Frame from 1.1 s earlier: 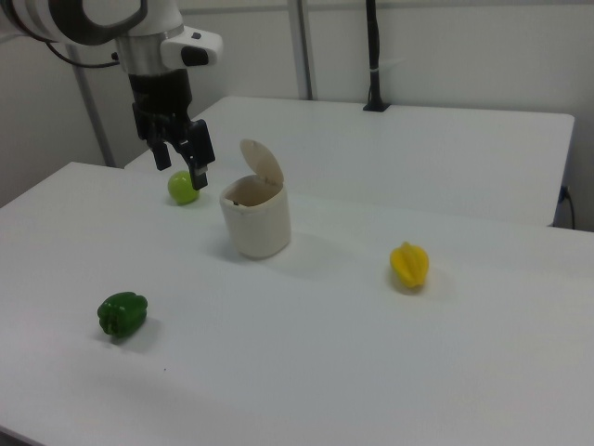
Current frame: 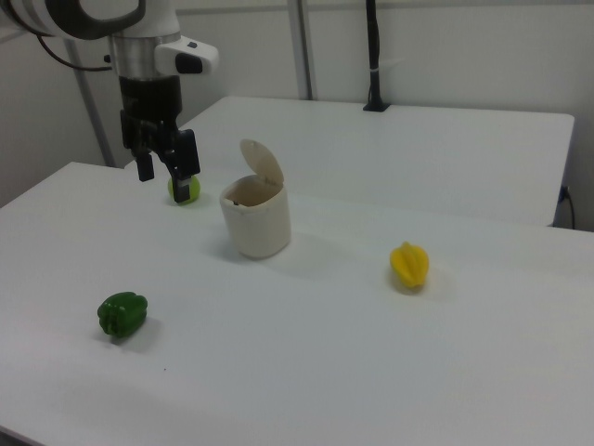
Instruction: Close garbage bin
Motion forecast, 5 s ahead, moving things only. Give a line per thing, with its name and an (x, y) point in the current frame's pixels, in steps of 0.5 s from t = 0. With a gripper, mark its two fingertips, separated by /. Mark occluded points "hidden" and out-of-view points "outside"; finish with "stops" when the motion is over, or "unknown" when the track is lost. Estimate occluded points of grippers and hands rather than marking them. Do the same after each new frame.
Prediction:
gripper: (182, 199)/(150, 181) (180, 194)/(148, 173) (179, 194)/(148, 174) (156, 187)/(152, 184) (173, 173)/(173, 173) (220, 146)/(220, 145) (257, 94)/(257, 94) (258, 98)/(258, 98) (266, 108)/(266, 108) (266, 125)/(266, 125) (264, 134)/(264, 134)

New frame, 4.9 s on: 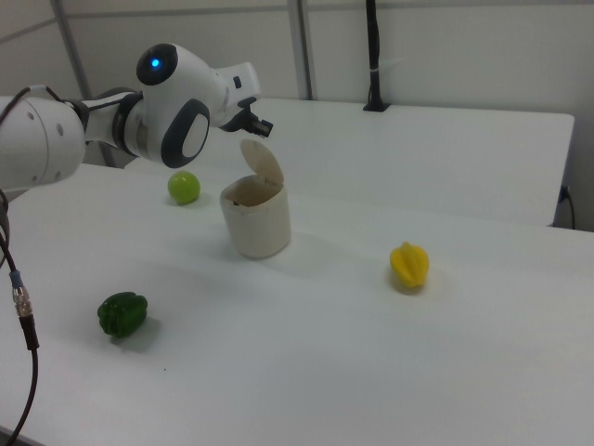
white garbage bin lid: (263, 163) (260, 165) (258, 173) (256, 181) (254, 190) stops
gripper: (264, 132)/(264, 132) (263, 146)/(263, 146) (258, 163)/(258, 163) (246, 184)/(246, 184) (243, 195)/(243, 195) (243, 197)/(243, 197) (243, 197)/(243, 197) (239, 185)/(238, 185) (200, 195)/(188, 189) (183, 202)/(150, 187) (166, 212)/(133, 196)

